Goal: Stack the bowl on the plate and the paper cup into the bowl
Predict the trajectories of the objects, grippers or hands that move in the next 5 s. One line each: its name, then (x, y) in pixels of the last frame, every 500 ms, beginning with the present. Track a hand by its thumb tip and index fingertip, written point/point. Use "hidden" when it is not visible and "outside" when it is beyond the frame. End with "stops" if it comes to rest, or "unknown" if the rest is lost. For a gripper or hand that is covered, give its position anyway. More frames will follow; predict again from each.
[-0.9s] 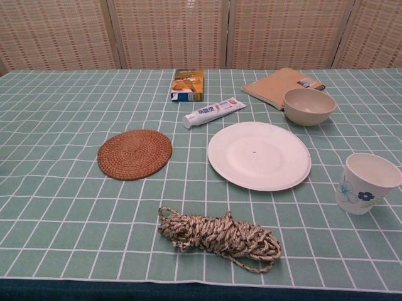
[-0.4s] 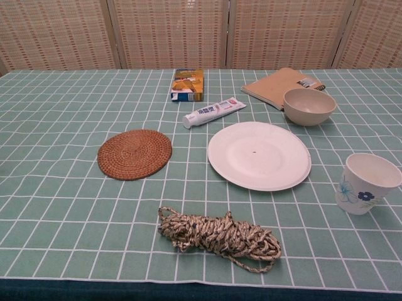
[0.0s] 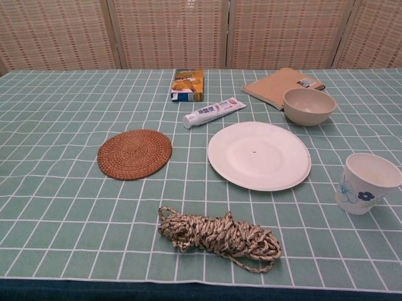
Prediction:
beige bowl: (310, 107) (310, 107) (310, 107) (310, 107) (309, 107) (300, 103) (274, 99) (250, 127) (254, 138) (262, 142) (262, 142)
right robot hand: outside outside (342, 113)/(325, 93) (329, 119)/(317, 102) (315, 121)/(310, 108) (309, 112)/(305, 102) (292, 100)/(286, 91) (273, 127)/(265, 119) (278, 138)/(262, 123) (309, 134)/(264, 82) (379, 128)/(320, 60)

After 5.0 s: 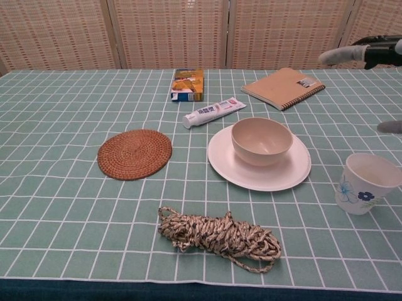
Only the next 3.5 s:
floral paper cup: (367, 183) (367, 183) (367, 183) (367, 174) (325, 103) (268, 116) (270, 134) (264, 134)
right robot hand: (379, 128)/(320, 60) (401, 184)/(327, 121) (370, 198)/(318, 153) (367, 186)/(339, 167) (322, 111)/(298, 95) (264, 122)/(245, 109) (256, 130)/(217, 92) (307, 97)/(275, 62)

